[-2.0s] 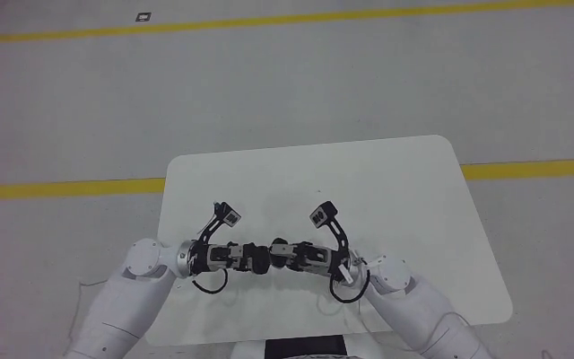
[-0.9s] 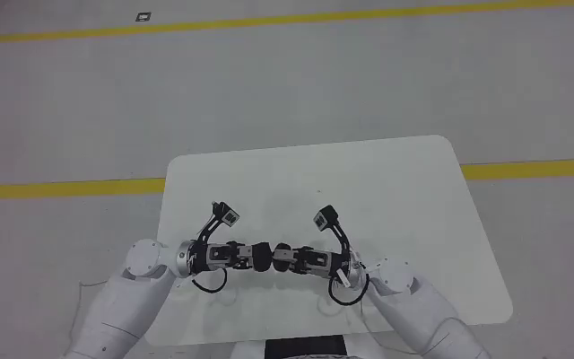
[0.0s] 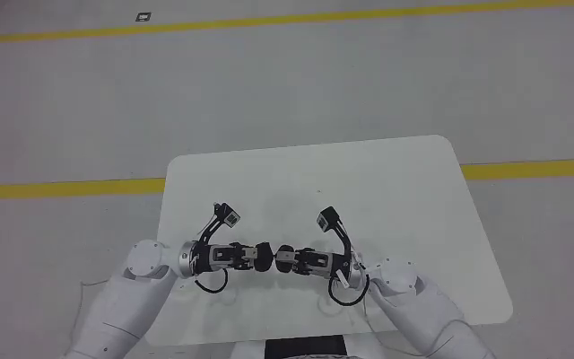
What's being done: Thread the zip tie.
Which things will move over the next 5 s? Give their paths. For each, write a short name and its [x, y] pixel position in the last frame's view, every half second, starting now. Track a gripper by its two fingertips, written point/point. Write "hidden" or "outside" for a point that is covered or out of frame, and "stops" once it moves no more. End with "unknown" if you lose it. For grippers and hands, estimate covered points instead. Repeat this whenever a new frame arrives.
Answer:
black zip tie: [261, 255] [261, 255] [261, 255] [261, 255] [261, 256] [261, 257] [259, 256] [260, 258] [250, 249] stops
robot's left gripper: [272, 257]/[268, 252] [272, 255]/[270, 253] [272, 255]/[270, 254] [272, 255]/[271, 255] [272, 256]/[272, 255] [272, 256]/[272, 256] [270, 254]/[270, 254] [271, 256]/[271, 256] [260, 246]/[260, 246] stops
robot's right gripper: [274, 255]/[274, 256] [274, 256]/[274, 256] [274, 255]/[274, 256] [274, 256]/[274, 256] [273, 258]/[273, 258] [273, 258]/[273, 259] [283, 246]/[281, 258] [288, 245]/[284, 260] [288, 245]/[284, 260] [288, 245]/[284, 260] [288, 243]/[287, 256]

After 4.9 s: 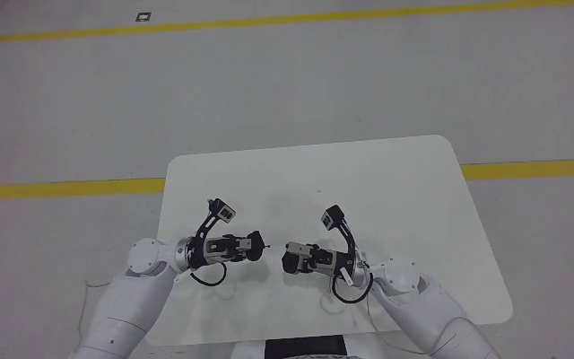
robot's right gripper: [288, 245]/[284, 260] [293, 252]/[313, 254] [290, 267]/[320, 264] [293, 273]/[333, 266] [296, 269]/[335, 265] [302, 284]/[346, 270] [298, 282]/[343, 268] [297, 290]/[341, 275] [298, 286]/[342, 272] [304, 281]/[338, 271] [316, 278]/[331, 273]

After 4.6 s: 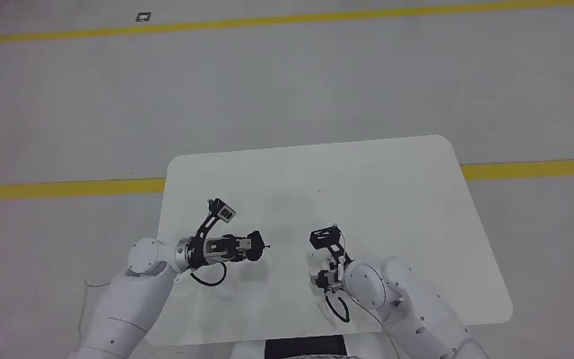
robot's right gripper: [309, 280]/[335, 272] [316, 277]/[331, 273] [317, 276]/[331, 272] [318, 275]/[332, 270] [319, 275]/[335, 271] [325, 274]/[326, 273] [323, 275]/[327, 274] stops

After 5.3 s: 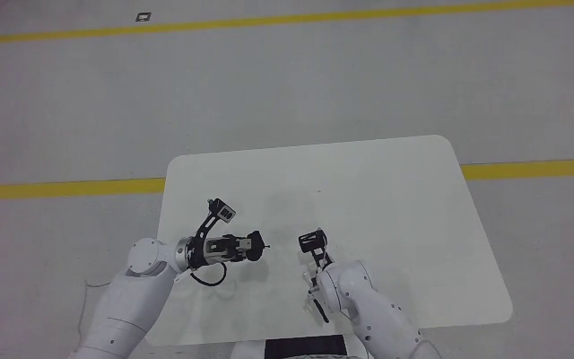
black zip tie: hidden hidden hidden [315, 273] [308, 267] [302, 258] [304, 241] [306, 226] [301, 229] [297, 227] [293, 224]
robot's right gripper: [320, 276]/[328, 273] [324, 273]/[324, 273] [320, 273]/[321, 273] [315, 272]/[316, 272] [304, 269]/[304, 269] [299, 264]/[300, 264] [310, 228]/[310, 228] [306, 224]/[307, 224] [300, 227]/[300, 227] [298, 226]/[298, 226] [293, 225]/[294, 225]

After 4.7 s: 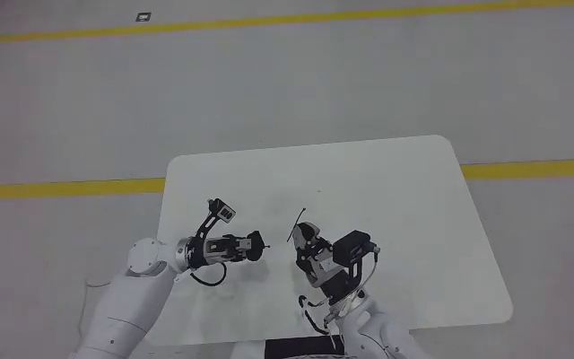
black zip tie: [253, 246] [253, 246] [253, 246] [253, 246] [252, 235] [259, 230] stops
black zip tie: [295, 225] [292, 223] [290, 221] [290, 221] [290, 221] [290, 221] [290, 220] [288, 218] [285, 215] stops
robot's left gripper: [263, 244]/[263, 244] [263, 244]/[263, 244] [263, 244]/[263, 244] [263, 244]/[263, 244] [263, 232]/[262, 231] [271, 225]/[271, 225] stops
robot's right gripper: [294, 225]/[295, 225] [291, 222]/[291, 222] [289, 220]/[289, 220] [289, 220]/[289, 220] [289, 220]/[289, 220] [289, 220]/[289, 220] [289, 220]/[289, 220] [288, 213]/[289, 213] [284, 213]/[285, 213] stops

